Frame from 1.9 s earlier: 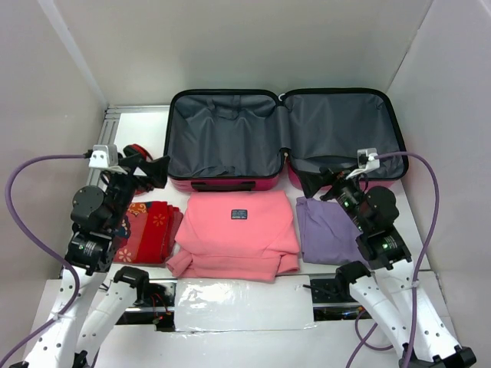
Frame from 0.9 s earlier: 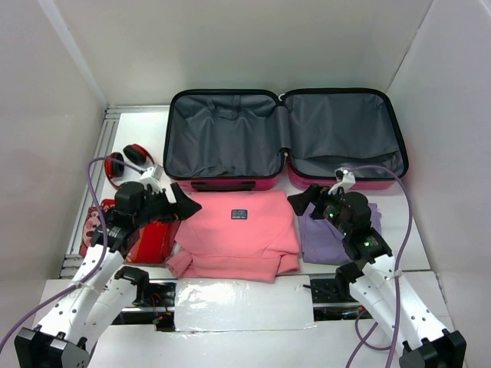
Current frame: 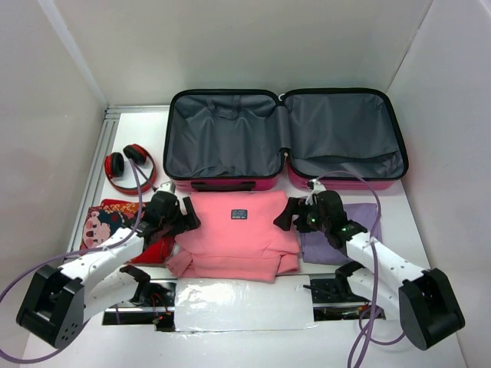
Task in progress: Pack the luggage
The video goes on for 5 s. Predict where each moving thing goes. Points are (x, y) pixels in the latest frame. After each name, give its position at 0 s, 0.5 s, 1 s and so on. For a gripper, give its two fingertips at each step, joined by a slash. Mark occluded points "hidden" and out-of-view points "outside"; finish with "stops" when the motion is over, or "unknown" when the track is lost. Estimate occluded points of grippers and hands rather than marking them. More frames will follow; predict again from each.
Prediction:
folded pink sweatshirt: (236, 236) (236, 236) (235, 235) (230, 223) (220, 159) (220, 139) (223, 143) stops
robot's left gripper: (177, 227)/(199, 221) (188, 224)/(208, 219) (199, 223)/(201, 222) (193, 219)/(196, 218) (181, 146)/(185, 146) (182, 120)/(186, 119) (183, 135)/(195, 132) (169, 118)/(190, 114) (247, 204)/(267, 208) (283, 230)/(304, 234) (299, 228)/(313, 227)
robot's right gripper: (274, 221)/(292, 222) (270, 227)/(288, 227) (275, 228)/(279, 228) (272, 220)/(276, 220) (257, 151)/(261, 150) (258, 124)/(261, 124) (257, 136)/(265, 136) (263, 112)/(284, 109) (310, 150)/(333, 155) (322, 155)/(346, 162) (323, 159)/(347, 167)

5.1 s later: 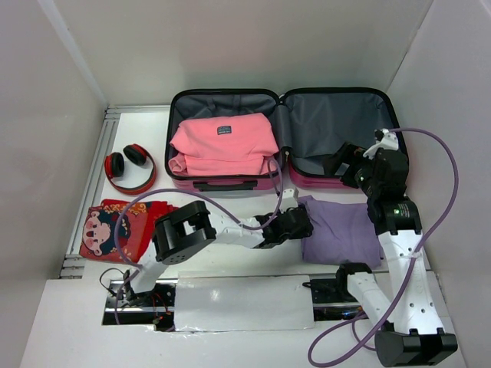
folded purple shirt: (341, 232) (332, 232) (281, 235) (259, 238) (257, 238) (242, 180) (227, 134) (225, 140) (225, 147) stops
robot's left gripper: (301, 228)/(311, 227) (294, 228)/(294, 228) (241, 236)/(241, 236) (222, 237)/(222, 237) (222, 235)/(222, 235) (200, 176)/(200, 176) (185, 116)/(185, 116) (193, 141)/(193, 141) (173, 139)/(194, 133) (133, 177)/(155, 166) (146, 238)/(146, 238)
robot's right gripper: (324, 160)/(348, 167) (321, 166)/(344, 174) (306, 201)/(325, 210) (288, 232)/(305, 238) (287, 234)/(287, 234) (274, 163)/(274, 163) (252, 106)/(252, 106) (251, 133)/(251, 133) (252, 129)/(270, 130) (238, 146)/(257, 142) (243, 169)/(259, 167)

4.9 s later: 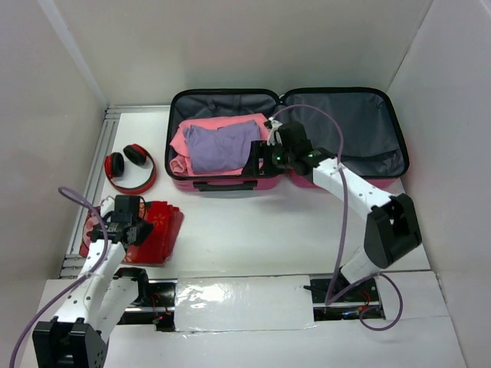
red cartoon-print cloth: (130, 232) (150, 229) (210, 239) (226, 241) (227, 241) (226, 240) (229, 238) (228, 185) (227, 129) (226, 142) (226, 146)
robot's left gripper: (145, 234)/(149, 229) (168, 234)/(168, 234) (234, 247)/(234, 247) (261, 236)/(274, 234) (182, 229)/(202, 220) (184, 242)/(200, 236) (199, 237)/(203, 236) (199, 186)/(204, 186) (193, 130)/(197, 128) (193, 146)/(201, 144) (140, 134)/(161, 124)
robot's right gripper: (242, 172)/(258, 171) (255, 179)/(273, 178) (267, 187)/(286, 188) (280, 194)/(301, 196) (266, 227)/(286, 229) (252, 236)/(270, 236) (250, 236)/(252, 236) (252, 180)/(256, 180) (251, 123)/(255, 123) (247, 141)/(257, 141) (263, 125)/(283, 126)

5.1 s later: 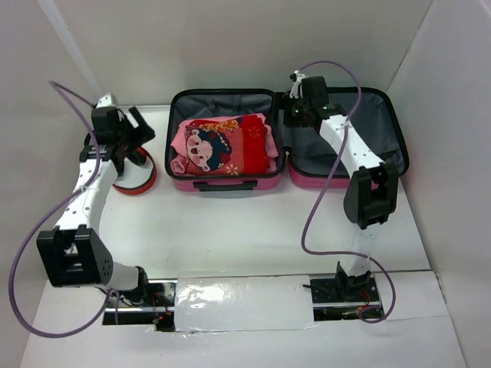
red and black headphones: (130, 169) (130, 169) (128, 169) (126, 151) (153, 90) (206, 114) (214, 114) stops
pink and teal suitcase: (285, 139) (285, 139) (285, 139) (285, 139) (285, 139) (285, 139) (285, 139) (285, 139) (285, 139) (276, 133) (261, 123)
robot's left gripper: (132, 143)/(153, 132) (136, 181)/(153, 171) (148, 175)/(153, 173) (148, 151)/(148, 151) (178, 87)/(178, 87) (233, 125)/(233, 125) (223, 119)/(240, 124) (158, 96)/(184, 95) (150, 156)/(171, 149) (157, 158)/(170, 154) (170, 161)/(176, 160)
robot's right gripper: (265, 122)/(286, 123) (267, 133)/(287, 133) (270, 131)/(290, 132) (276, 129)/(296, 130) (290, 130)/(311, 134) (298, 130)/(318, 135) (302, 133)/(322, 140) (331, 140)/(352, 153) (350, 167)/(366, 186) (359, 180)/(361, 181) (355, 162)/(357, 164)

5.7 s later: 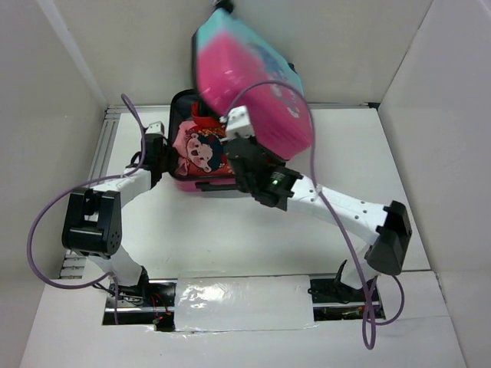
pink and teal suitcase: (239, 110) (233, 119) (227, 128) (226, 128) (227, 128) (222, 136) (216, 159) (212, 168) (212, 169) (212, 169) (226, 162)
robot's left gripper: (171, 163)/(178, 161) (132, 160)/(152, 146) (127, 182)/(145, 167) (134, 155)/(148, 141) (157, 129)/(173, 122) (159, 116)/(177, 116) (169, 98)/(186, 103) (160, 89)/(180, 87) (103, 151)/(124, 135) (123, 206)/(137, 188) (143, 166)/(161, 157)
robot's right gripper: (245, 135)/(247, 135) (217, 129)/(245, 119) (297, 106)/(325, 110) (294, 124)/(313, 128) (279, 139)/(296, 143) (271, 175)/(289, 178) (236, 233)/(256, 227) (223, 219)/(241, 208) (274, 127)/(297, 128) (287, 138)/(302, 141) (274, 157)/(290, 158)

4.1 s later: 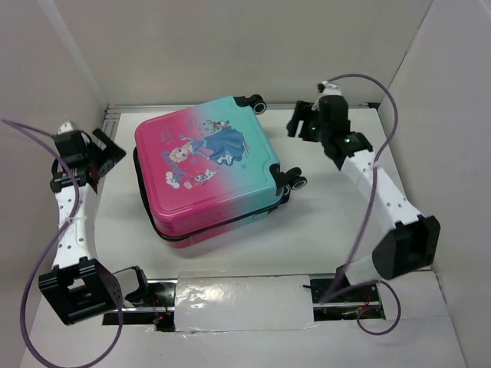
pink and teal suitcase: (212, 169) (212, 169) (229, 160) (242, 155) (248, 155) (250, 156) (250, 158) (248, 150) (246, 140) (242, 140) (241, 142)
robot's left gripper: (103, 167)/(122, 150) (129, 204)/(144, 188) (147, 160)/(165, 153) (164, 148)/(183, 143) (165, 161)/(185, 157) (168, 154)/(188, 151) (167, 152)/(187, 150) (169, 147)/(189, 144) (165, 138)/(186, 134) (156, 120)/(178, 113) (146, 154)/(167, 143)
robot's right gripper: (287, 125)/(307, 128) (280, 145)/(295, 147) (278, 158)/(294, 159) (298, 167)/(316, 170) (304, 149)/(323, 150) (311, 159)/(331, 162) (311, 163)/(333, 165) (305, 154)/(325, 156) (302, 142)/(322, 143) (308, 137)/(332, 138) (312, 136)/(337, 141)

